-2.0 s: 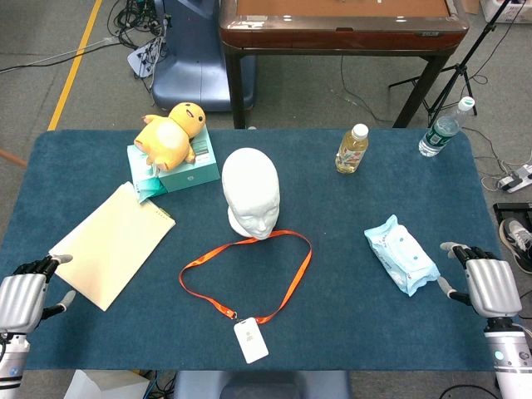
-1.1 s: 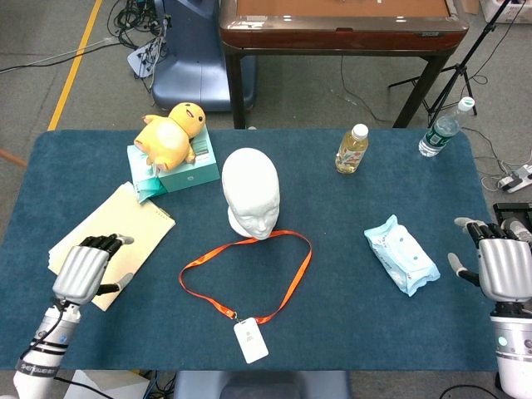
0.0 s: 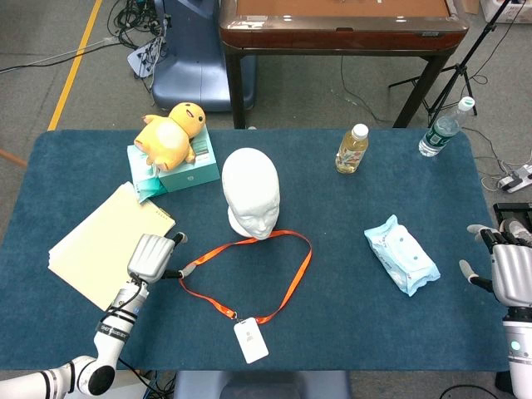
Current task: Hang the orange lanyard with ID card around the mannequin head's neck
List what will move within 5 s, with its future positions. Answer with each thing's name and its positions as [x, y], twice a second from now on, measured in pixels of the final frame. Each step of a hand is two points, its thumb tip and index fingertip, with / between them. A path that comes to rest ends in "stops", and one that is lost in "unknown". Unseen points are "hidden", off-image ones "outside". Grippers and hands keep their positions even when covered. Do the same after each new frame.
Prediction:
left robot hand: [194, 265]/[186, 240] [183, 272]/[189, 248] [191, 270]/[195, 248] [192, 271]/[196, 250] [193, 265]/[195, 247] [193, 259]/[195, 244] [192, 252]/[192, 246] [195, 252]/[195, 247] [202, 255]/[202, 250] stops
right robot hand: [461, 261]/[468, 228] [460, 264]/[466, 231] [462, 266]/[469, 234] [466, 268]/[473, 236] [470, 270]/[478, 237] [470, 270]/[478, 238] [469, 271]/[477, 238] [466, 271]/[473, 239] [444, 268]/[447, 241] [402, 263]/[404, 240] [359, 261]/[363, 240]

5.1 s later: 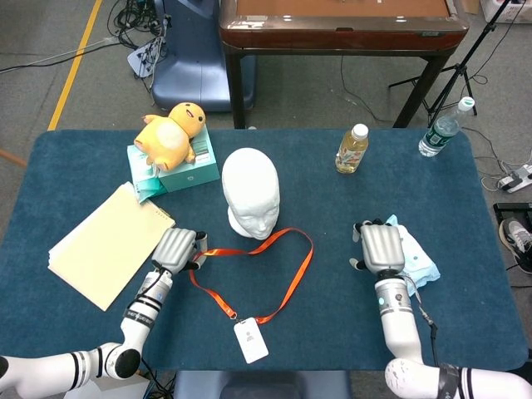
right robot hand: [351, 261]/[355, 239] [329, 258]/[332, 237] [318, 253]/[321, 236] [310, 250]/[311, 235] [305, 247]/[306, 236] [304, 246]/[304, 236] [304, 244]/[304, 236] [305, 242]/[305, 236] stops

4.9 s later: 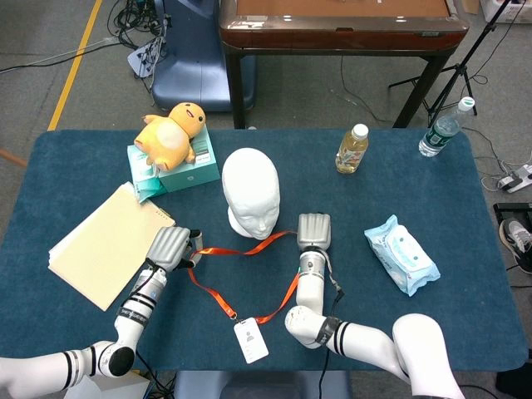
orange lanyard with ID card: [250, 295] [249, 295] [249, 286] [249, 249] [262, 244] [266, 237] [262, 223] [262, 209] [261, 200] [257, 196] [248, 193]
left robot hand: [200, 254]/[200, 249] [195, 251]/[195, 246] [197, 251]/[198, 245] [196, 239]/[197, 234] [214, 237]/[215, 231] [227, 219]/[227, 213] [221, 192]/[219, 186] [213, 173]/[212, 168] [210, 159]/[207, 154] [206, 149]/[203, 144] [203, 145]/[200, 140]
right robot hand: [305, 239]/[305, 234] [303, 237]/[303, 231] [308, 231]/[308, 225] [324, 213]/[326, 207] [340, 198]/[343, 192] [340, 186]/[343, 180] [333, 175]/[336, 170] [337, 165]/[339, 159] [338, 158]/[340, 152] [326, 153]/[330, 147] [311, 149]/[314, 144]

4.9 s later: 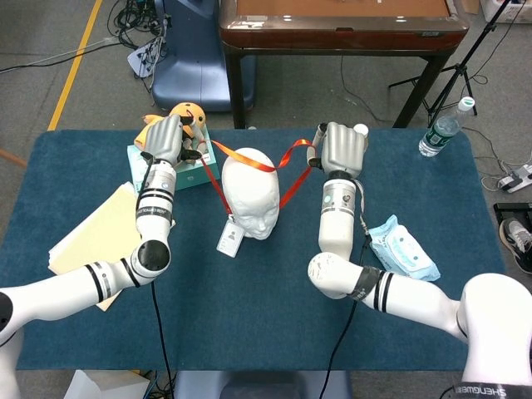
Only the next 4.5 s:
orange lanyard with ID card: [249, 194] [247, 193] [245, 193] [236, 208] [226, 218] stops
left robot hand: [204, 145]/[201, 140] [200, 146]/[197, 141] [199, 148]/[197, 143] [204, 149]/[198, 120] [204, 156]/[187, 111] [188, 160]/[172, 107] [162, 173]/[149, 118] [132, 199]/[119, 143] [101, 240]/[87, 185] [73, 279]/[53, 225]
right robot hand: [311, 149]/[314, 144] [311, 148]/[315, 143] [308, 149]/[312, 144] [293, 159]/[307, 116] [289, 164]/[303, 113] [296, 166]/[308, 112] [325, 182]/[333, 127] [360, 203]/[366, 148] [404, 230]/[410, 176] [436, 257]/[449, 204]

